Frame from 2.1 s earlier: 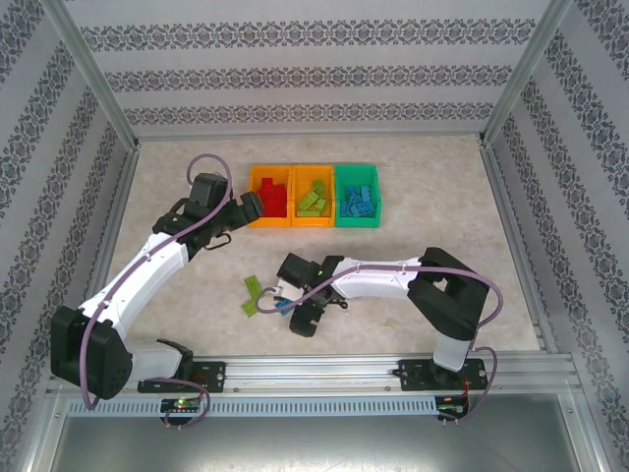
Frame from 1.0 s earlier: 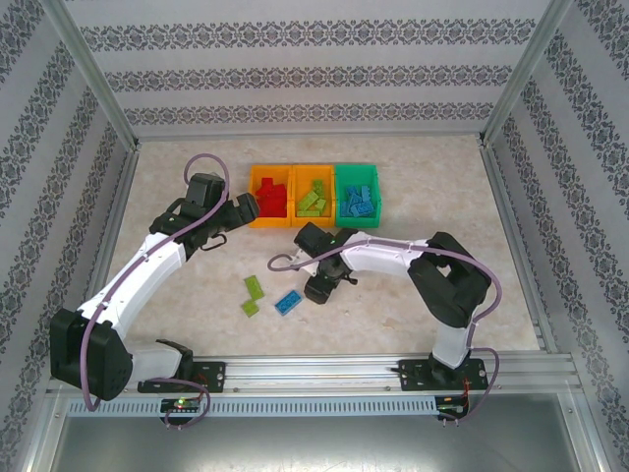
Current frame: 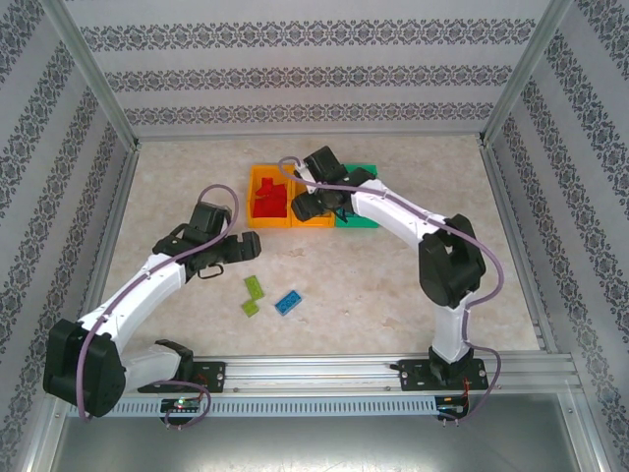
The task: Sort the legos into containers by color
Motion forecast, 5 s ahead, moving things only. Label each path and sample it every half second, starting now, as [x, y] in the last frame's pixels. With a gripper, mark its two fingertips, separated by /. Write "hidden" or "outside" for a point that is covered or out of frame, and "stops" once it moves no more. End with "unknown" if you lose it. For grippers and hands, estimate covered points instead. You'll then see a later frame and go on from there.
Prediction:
blue lego brick: [288, 302] [288, 302] hidden hidden [288, 302] hidden [349, 195] stops
robot's left gripper: [221, 250]/[254, 245] [254, 263]/[286, 274] [271, 287]/[298, 307] [282, 294]/[298, 309] [297, 290]/[304, 297] [336, 227]/[345, 231] [352, 190]/[361, 191] [340, 183]/[368, 174] [309, 177]/[339, 165] [208, 215]/[237, 196] [186, 243]/[215, 222]
robot's right gripper: [301, 209]/[320, 200] [307, 199]/[330, 189] [307, 200]/[336, 191] [359, 203]/[393, 204] [383, 223]/[416, 228] [387, 254]/[420, 261] [380, 258]/[411, 265] [368, 261]/[400, 264] [319, 277]/[347, 262] [264, 281]/[289, 269] [246, 296]/[270, 283]

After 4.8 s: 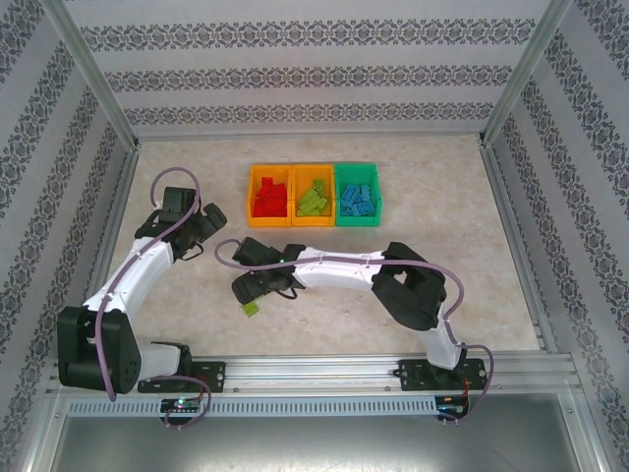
robot's left gripper: [188, 240]/[216, 219] [184, 246]/[213, 225] [179, 255]/[209, 235] [188, 284]/[219, 265] [214, 305]/[247, 290] [226, 322]/[260, 309] [236, 316]/[266, 304] [244, 312]/[255, 308] [261, 289]/[272, 286] [294, 259]/[304, 259] [304, 219]/[314, 219]
robot's right gripper: [244, 290]/[269, 277] [251, 294]/[269, 284] [264, 284]/[273, 279] [296, 228]/[306, 226] [315, 194]/[325, 194] [304, 189]/[323, 190] [322, 202]/[346, 203] [352, 216]/[376, 218] [365, 237]/[390, 240] [376, 255]/[403, 258] [374, 264]/[400, 266]

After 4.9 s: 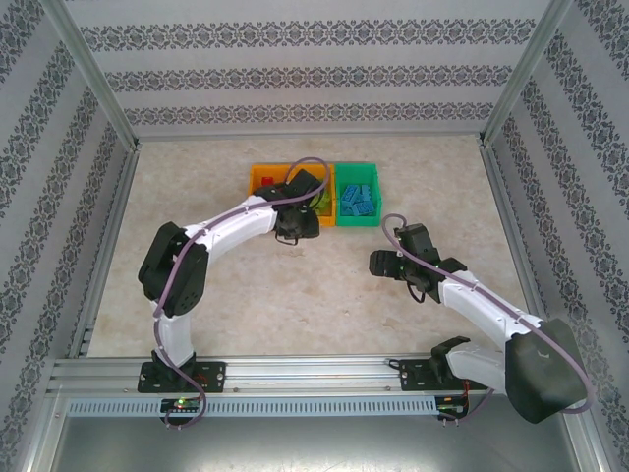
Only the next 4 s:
robot's left gripper: [301, 233]/[311, 232] [307, 192]/[317, 191] [308, 182]/[320, 181] [301, 182]/[327, 181] [266, 187]/[300, 191] [225, 204]/[261, 210] [186, 218]/[222, 221] [188, 225]/[222, 228] [189, 222]/[222, 224]
robot's right gripper: [376, 262]/[403, 264] [373, 264]/[399, 267] [373, 265]/[400, 268] [375, 260]/[407, 263] [403, 229]/[439, 231] [418, 224]/[452, 230] [413, 212]/[447, 216] stops

